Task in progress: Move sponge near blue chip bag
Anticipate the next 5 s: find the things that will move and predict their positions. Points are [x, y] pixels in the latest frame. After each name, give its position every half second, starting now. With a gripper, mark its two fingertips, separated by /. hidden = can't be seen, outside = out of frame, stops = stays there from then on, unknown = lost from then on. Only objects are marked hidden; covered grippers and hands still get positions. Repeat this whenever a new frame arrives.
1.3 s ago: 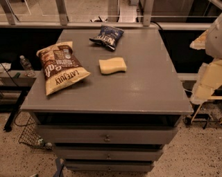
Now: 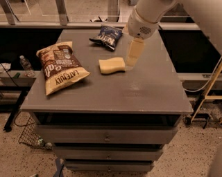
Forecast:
yellow sponge: [113, 66] [112, 65] [112, 65] [114, 64] [121, 60] [134, 43] [136, 34] [132, 26] [124, 20] [123, 25] [122, 30]
robot gripper: [128, 69]/[123, 31] [125, 70]/[121, 41] [121, 70]/[118, 50] [120, 70]/[118, 56] [127, 66]/[125, 53] [139, 50]/[138, 37] [141, 42]/[140, 29] [136, 35]/[135, 23] [128, 28]/[129, 17] [126, 32]/[128, 22] [125, 37]/[126, 27]

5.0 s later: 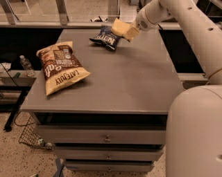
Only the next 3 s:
yellow sponge: [122, 30] [122, 34] [121, 35] [121, 35] [121, 44] stops
robot gripper: [125, 37]/[126, 27] [123, 41]/[125, 31] [123, 41]/[125, 32] [122, 42]/[125, 33] [118, 47]/[125, 36] [127, 48]/[132, 39] [143, 47]/[147, 40]

